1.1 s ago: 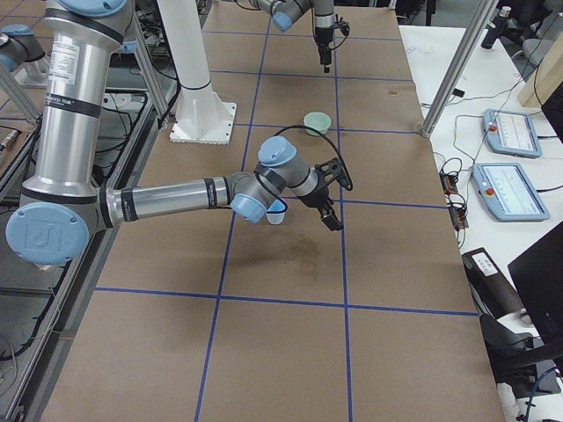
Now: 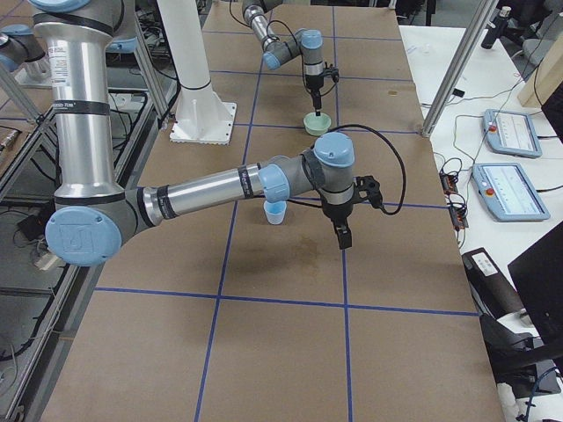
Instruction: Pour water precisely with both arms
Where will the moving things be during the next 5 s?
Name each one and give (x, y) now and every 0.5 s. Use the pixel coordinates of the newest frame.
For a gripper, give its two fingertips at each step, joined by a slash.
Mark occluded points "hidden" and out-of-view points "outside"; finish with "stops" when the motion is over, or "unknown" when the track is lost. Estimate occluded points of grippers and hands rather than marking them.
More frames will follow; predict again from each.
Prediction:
light green bowl: (318, 123) (318, 123) (318, 123) (318, 123) (319, 119) (329, 97) (330, 78) (325, 62) (319, 46) (311, 45) (301, 48)
robot's left gripper: (318, 109)/(320, 118) (318, 112)/(320, 120) (318, 115)/(319, 121) (318, 118)/(319, 119) (320, 113)/(320, 113) (332, 90)/(332, 90) (339, 58)/(339, 58) (331, 44)/(331, 44) (321, 41)/(321, 41) (315, 42)/(315, 42) (301, 47)/(301, 47)
robot's right gripper: (333, 222)/(342, 248) (329, 223)/(337, 250) (329, 225)/(337, 252) (331, 225)/(338, 253) (331, 228)/(338, 255) (329, 241)/(336, 270) (319, 253)/(323, 283) (316, 258)/(319, 288) stops

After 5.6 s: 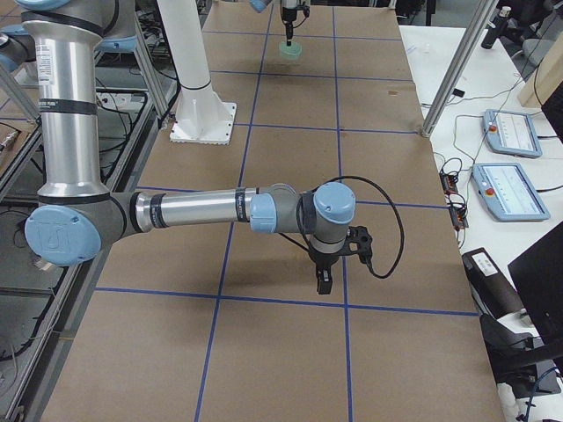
robot's left gripper: (292, 47)/(292, 47) (290, 51)/(290, 51) (289, 53)/(289, 53) (289, 51)/(290, 55) (291, 46)/(292, 52) (308, 27)/(307, 36) (324, 7)/(321, 16) outside/(323, 8) stops
robot's right gripper: (317, 260)/(321, 290) (317, 260)/(320, 291) (317, 261)/(320, 291) (317, 261)/(321, 291) (317, 260)/(321, 291) (316, 260)/(319, 290) (316, 254)/(319, 284) (316, 250)/(320, 280) stops

